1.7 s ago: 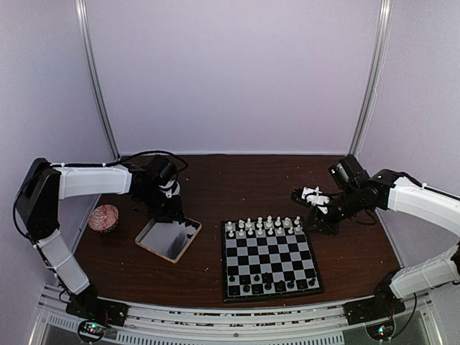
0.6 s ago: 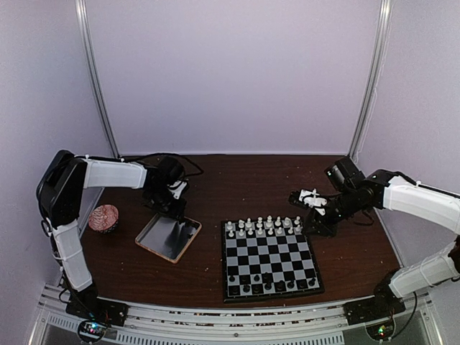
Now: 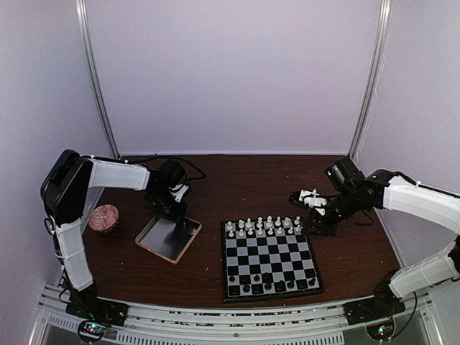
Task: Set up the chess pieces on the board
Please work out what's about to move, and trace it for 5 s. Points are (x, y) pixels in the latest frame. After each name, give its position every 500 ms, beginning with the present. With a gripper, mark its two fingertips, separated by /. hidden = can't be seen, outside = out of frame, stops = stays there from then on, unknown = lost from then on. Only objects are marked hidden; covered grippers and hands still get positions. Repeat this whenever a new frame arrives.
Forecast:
black pawn: (180, 221) (180, 222) (199, 230) (229, 235) (232, 241) (233, 244) (232, 243) (228, 236) (220, 224) (221, 246) (233, 263)
robot's left gripper: (179, 221)/(181, 222) (179, 224)/(180, 224) (203, 231)/(204, 232) (231, 237)/(231, 237) (235, 245)/(235, 245) (235, 246)/(235, 246) (235, 248)/(235, 247) (233, 218)/(236, 220) (221, 217)/(226, 221) (225, 245)/(229, 252) (236, 255)/(239, 263)
robot's right gripper: (303, 233)/(304, 226) (302, 234)/(303, 227) (281, 231)/(280, 222) (251, 239)/(248, 227) (244, 246)/(239, 232) (241, 250)/(237, 239) (239, 248)/(237, 243) (255, 231)/(254, 227) (268, 235)/(268, 227) (277, 232)/(277, 225) (294, 222)/(295, 215)

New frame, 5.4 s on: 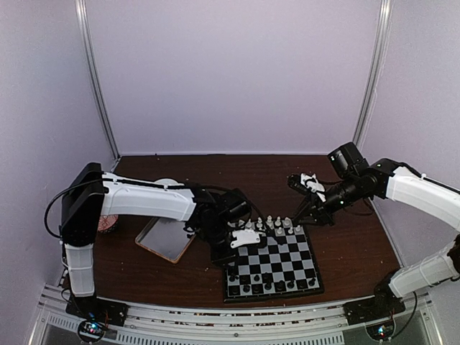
black pawn: (232, 270) (232, 270) (232, 270) (233, 269) (233, 269) (225, 253) (216, 240) (227, 266) (223, 269) stops
robot's left gripper: (234, 261)/(235, 270) (232, 262)/(233, 270) (235, 263)/(235, 272) (234, 265)/(234, 273) (235, 263)/(235, 270) (224, 247)/(226, 256) (207, 245)/(211, 252) (231, 257)/(231, 266) (228, 263)/(227, 272) stops
robot's right gripper: (294, 222)/(295, 216) (295, 222)/(295, 215) (295, 222)/(295, 215) (295, 222)/(295, 215) (295, 223)/(295, 216) (294, 227)/(294, 219) (268, 240)/(267, 233) (293, 233)/(292, 224) (298, 233)/(297, 225) stops

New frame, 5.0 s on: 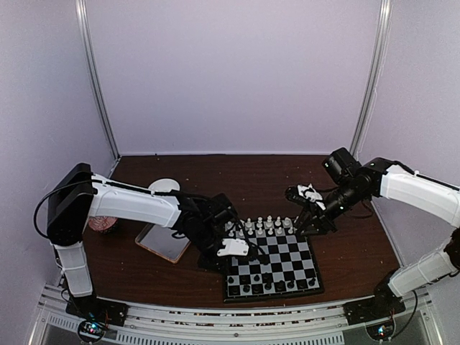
black pawn: (225, 272) (225, 272) (224, 272) (224, 275) (225, 271) (233, 255) (245, 243) (251, 240) (254, 240) (257, 241) (286, 257)
robot's left gripper: (229, 266)/(227, 275) (229, 267)/(227, 275) (226, 266)/(224, 274) (228, 270)/(225, 277) (226, 269)/(225, 273) (232, 251)/(232, 254) (248, 243)/(249, 244) (252, 240)/(252, 241) (252, 240)/(253, 241) (249, 244)/(250, 245) (236, 208)/(240, 211)
robot's right gripper: (296, 235)/(295, 227) (296, 235)/(295, 228) (296, 236)/(295, 228) (295, 236)/(294, 229) (295, 236)/(294, 229) (294, 235)/(294, 227) (272, 245)/(271, 235) (257, 243)/(255, 232) (255, 243)/(254, 237) (256, 242)/(256, 239) (289, 256)/(288, 254)

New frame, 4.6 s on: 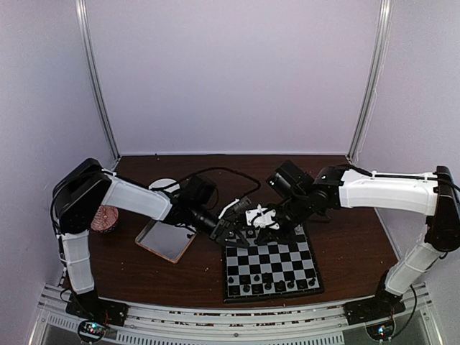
black pawn: (257, 241) (291, 261) (286, 272) (279, 275) stops
robot's left gripper: (247, 245)/(248, 246) (232, 197)/(237, 201) (203, 164)/(226, 176) (194, 169)/(217, 175) (195, 170)/(218, 176) (173, 155)/(193, 159) (167, 198)/(186, 205) (178, 222)/(189, 226) (185, 219)/(191, 221) stops
robot's right gripper: (260, 242)/(259, 240) (295, 262)/(294, 260) (288, 276)/(287, 274) (282, 277)/(281, 274) (282, 278)/(281, 273) (284, 257)/(282, 249) (309, 206)/(323, 187) (307, 207)/(317, 193) (305, 208)/(314, 195) (304, 210)/(313, 198) (304, 212)/(312, 200)

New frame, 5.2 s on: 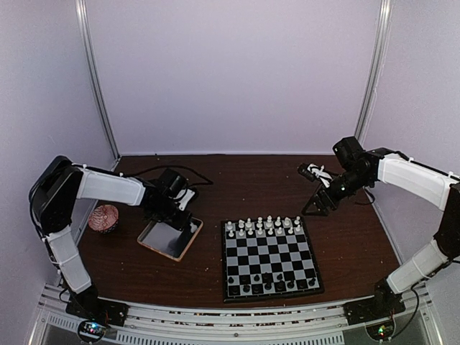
black pawn: (188, 228) (228, 219) (243, 225) (247, 233) (240, 236) (236, 230) (233, 224) hidden hidden hidden hidden
robot's left gripper: (187, 225)/(188, 225) (223, 216)/(224, 216) (251, 230)/(250, 230) (252, 234)/(252, 234) (252, 236)/(251, 236) (246, 232)/(247, 231) (228, 219)/(232, 223) (254, 223)/(256, 235) (263, 235)/(263, 246) (264, 235)/(265, 243) (268, 238)/(268, 241)
robot's right gripper: (303, 213)/(310, 202) (291, 218)/(289, 199) (269, 235)/(262, 210) (258, 240)/(252, 224) (255, 235)/(254, 230) (259, 234)/(259, 232) (274, 229)/(274, 227) (271, 245)/(271, 245) stops

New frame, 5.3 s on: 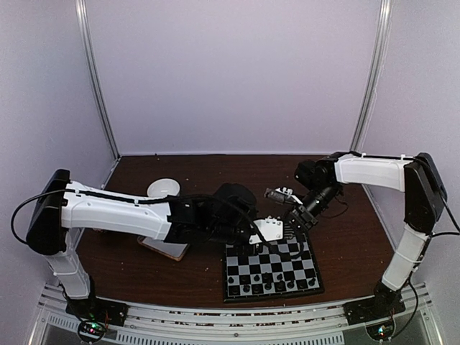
black pawn: hidden (285, 257) (287, 264) (290, 268) (290, 270) (290, 274) stops
robot's left gripper: (272, 237)/(272, 239) (291, 246)/(291, 248) (292, 266)/(291, 268) (293, 266)/(292, 268) (293, 270)/(292, 272) (293, 272)/(292, 274) (293, 273)/(293, 275) (294, 273)/(293, 276) (293, 273)/(291, 277) (291, 267)/(288, 275) (234, 168)/(241, 177)
robot's right gripper: (279, 240)/(278, 238) (330, 205)/(329, 203) (334, 199)/(336, 196) (333, 201)/(335, 198) (332, 203)/(334, 200) (331, 204)/(333, 201) (331, 205)/(333, 202) (331, 206)/(332, 203) (331, 207)/(332, 205) (331, 207)/(332, 204) (339, 179)/(346, 170)

